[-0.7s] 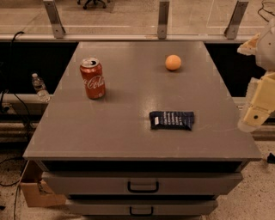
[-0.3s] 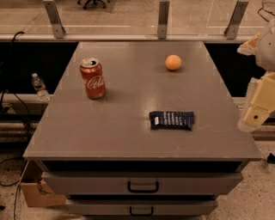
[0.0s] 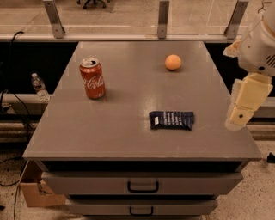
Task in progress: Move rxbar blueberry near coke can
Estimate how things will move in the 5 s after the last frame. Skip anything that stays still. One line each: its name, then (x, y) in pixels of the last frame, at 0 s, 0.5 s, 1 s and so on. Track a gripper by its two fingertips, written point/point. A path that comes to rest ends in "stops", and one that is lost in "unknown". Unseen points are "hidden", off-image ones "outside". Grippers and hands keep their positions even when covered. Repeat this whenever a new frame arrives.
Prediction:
dark blue snack bar: (172, 120) (172, 120) (172, 120) (172, 120) (172, 120) (171, 120) (169, 119) (169, 115) (173, 107) (170, 100) (151, 99)
robot gripper: (232, 128)/(224, 53) (211, 134)/(203, 67) (198, 140)/(190, 79) (189, 145)/(182, 89) (184, 144)/(177, 96) (180, 139)/(174, 101) (177, 130)/(172, 105) (175, 122)/(171, 104) (179, 114)/(174, 96) (176, 107)/(171, 89) (158, 104)/(153, 88)

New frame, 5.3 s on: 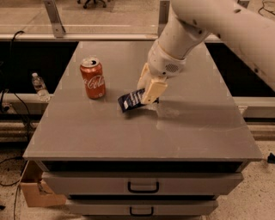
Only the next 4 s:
dark blue snack bar: (138, 99) (125, 98) (115, 96) (111, 98) (109, 98) (109, 99) stops
robot gripper: (145, 103)/(139, 88) (132, 101)/(126, 87) (122, 99)/(116, 85) (119, 101)/(112, 86) (117, 101)/(110, 86) (116, 101)/(110, 86) (116, 103)/(109, 86) (123, 108)/(104, 75) (125, 104)/(102, 64)

